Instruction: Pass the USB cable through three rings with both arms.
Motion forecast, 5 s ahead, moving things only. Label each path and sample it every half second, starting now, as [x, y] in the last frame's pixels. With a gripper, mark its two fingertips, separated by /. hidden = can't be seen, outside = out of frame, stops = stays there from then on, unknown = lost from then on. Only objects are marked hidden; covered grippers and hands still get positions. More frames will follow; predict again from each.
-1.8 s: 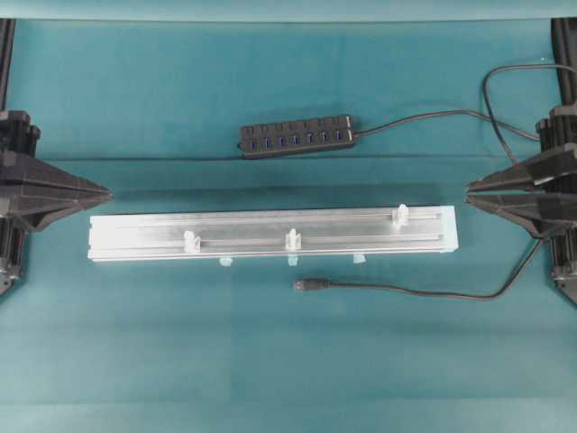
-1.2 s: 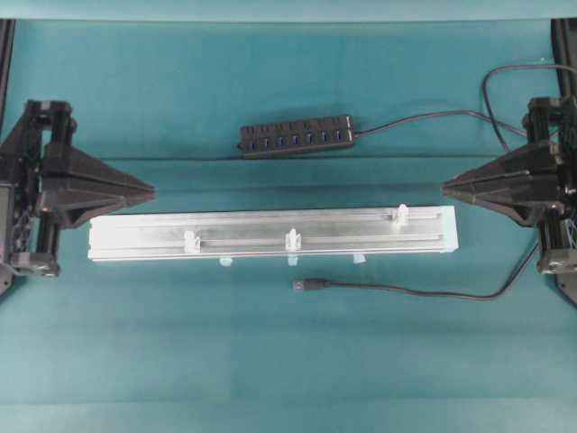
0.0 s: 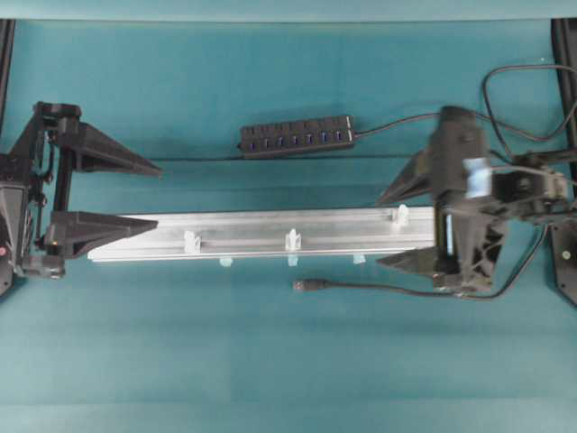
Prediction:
robot's left gripper: [158, 166]/[153, 228] [149, 171]/[143, 232] [145, 169]/[139, 230] stops
robot's right gripper: [383, 262]/[383, 196] [362, 274]/[362, 210] [350, 276]/[350, 241] [345, 306]/[344, 240] [336, 316]/[334, 253] [333, 319]/[331, 258] [336, 320]/[334, 260] [336, 320]/[335, 261] [336, 299]/[335, 287] [335, 296]/[335, 295] [335, 296]/[335, 295]

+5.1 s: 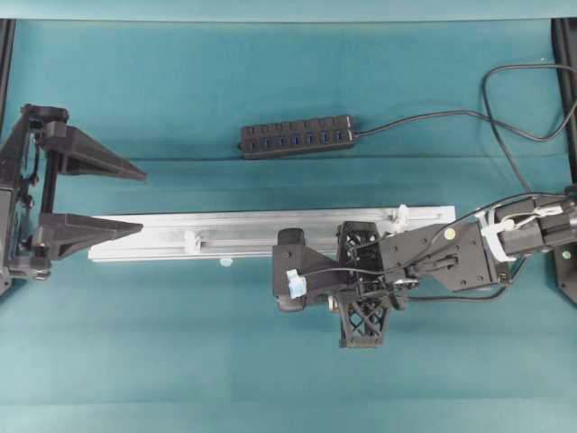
black USB cable: [480, 191] [480, 184] [482, 176] [502, 166] [509, 168] [513, 169] [513, 169] stops
robot's left gripper: [144, 171]/[139, 231] [144, 171]/[139, 232] [143, 169]/[138, 230] [140, 167]/[135, 228] [135, 166]/[130, 226] [138, 166]/[134, 226] [138, 163]/[134, 223] [138, 159]/[135, 219] [138, 159]/[135, 219] [138, 154]/[136, 213] [140, 153]/[139, 211]
robot's right gripper: [335, 295]/[335, 294] [337, 267]/[337, 266] [354, 238]/[354, 237] [409, 201]/[409, 200] [483, 207]/[483, 206] [482, 209]/[482, 208] [494, 206]/[494, 205] [482, 210]/[482, 209] [463, 210]/[463, 209] [452, 210]/[452, 209] [450, 212]/[450, 212]

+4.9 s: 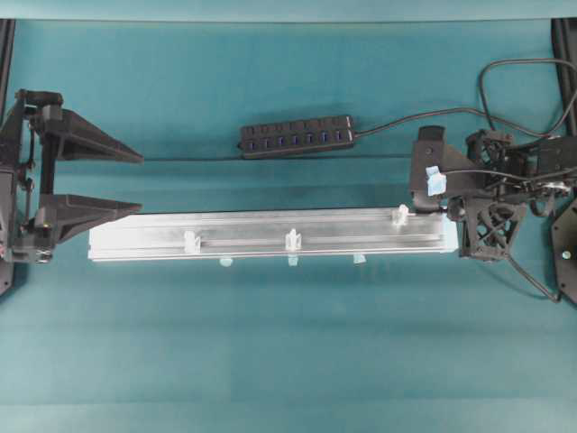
robot's left gripper: [140, 154]/[139, 212] [140, 152]/[140, 210] [140, 150]/[140, 208] [182, 147]/[186, 201] [284, 146]/[289, 198] [334, 154]/[339, 203] [365, 168]/[370, 215] [375, 204]/[378, 250] [385, 193]/[390, 239] [388, 193]/[392, 238] [390, 194]/[394, 234]
robot's right gripper: [450, 212]/[450, 211] [447, 215]/[447, 214] [439, 215]/[439, 215] [424, 215]/[424, 215] [419, 215]/[419, 214] [415, 214]/[415, 213] [412, 213]/[412, 213] [414, 215]/[414, 214] [411, 214]/[411, 213] stops

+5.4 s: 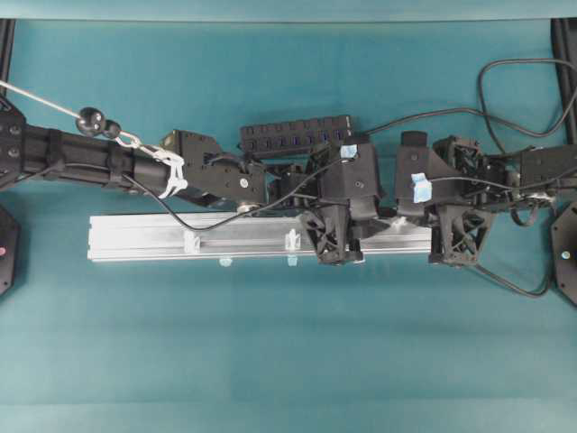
black USB cable: [499, 168] [498, 168] [498, 168] [494, 167] [490, 165] [487, 164] [487, 164] [486, 163] [485, 163] [483, 163] [475, 157]
robot's left gripper: [388, 194]/[392, 230] [390, 209]/[391, 221] [385, 211]/[386, 223] [377, 208]/[378, 220] [361, 197]/[363, 210] [360, 201]/[361, 214] [359, 201]/[361, 214] [355, 203]/[356, 215] [349, 189]/[353, 231] [309, 173]/[313, 234] [244, 177]/[246, 239]
robot's right gripper: [409, 216]/[409, 215] [409, 217]/[409, 216] [406, 218]/[406, 215] [403, 240]/[407, 184] [387, 232]/[393, 178] [366, 228]/[371, 183] [368, 210]/[369, 202] [365, 206]/[365, 204] [361, 205]/[361, 204] [359, 218]/[359, 217] [332, 237]/[332, 236]

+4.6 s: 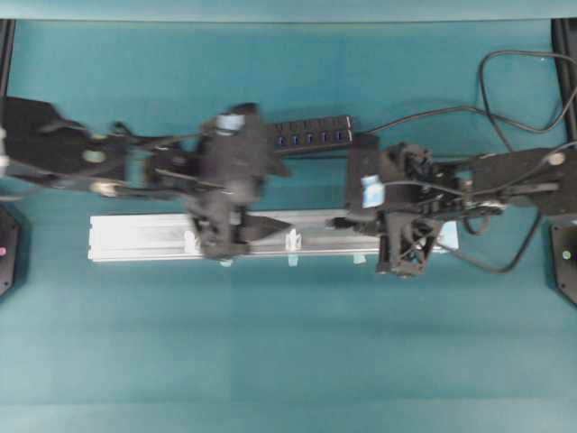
black USB cable: [482, 163] [473, 155] [467, 151] [467, 151] [464, 150] [462, 150] [460, 150] [460, 150] stops
robot's left gripper: [293, 169]/[297, 231] [240, 178]/[242, 240] [236, 180]/[238, 242] [236, 181]/[238, 243] [238, 182]/[239, 243] [253, 198]/[254, 256] [265, 204]/[267, 261] [275, 213]/[280, 259] [283, 232]/[283, 243] [283, 234]/[283, 245] [270, 232]/[271, 243]
robot's right gripper: [356, 224]/[356, 222] [327, 239]/[327, 237] [315, 242]/[315, 240] [320, 242]/[320, 241] [306, 236]/[306, 235] [299, 242]/[299, 241] [292, 239]/[292, 238] [292, 239]/[292, 238] [293, 239]/[293, 238] [294, 248]/[295, 243] [302, 274]/[307, 216]

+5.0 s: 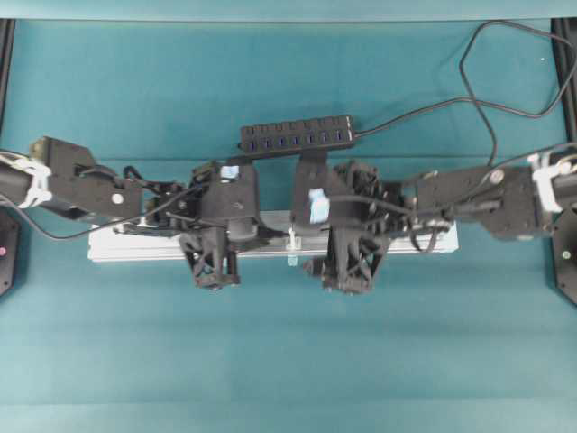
black USB cable: [455, 149] [448, 148] [444, 148] [444, 148] [443, 148] [442, 149] [441, 150] [440, 151] [438, 152] [435, 154] [432, 155]
robot's left gripper: [269, 232]/[270, 243] [248, 226]/[249, 238] [243, 225]/[244, 237] [243, 226]/[243, 238] [242, 224]/[242, 236] [243, 210]/[245, 241] [225, 192]/[230, 245] [146, 189]/[148, 244] [113, 181]/[115, 236] [107, 180]/[108, 235] [105, 181]/[108, 236]
robot's right gripper: [302, 272]/[308, 214] [286, 256]/[294, 197] [256, 254]/[265, 196] [261, 237]/[262, 226] [251, 233]/[251, 233] [249, 233]/[249, 232] [245, 237]/[245, 237] [246, 231]/[246, 231] [234, 231]/[234, 231] [231, 241]/[231, 241] [223, 242]/[223, 241]

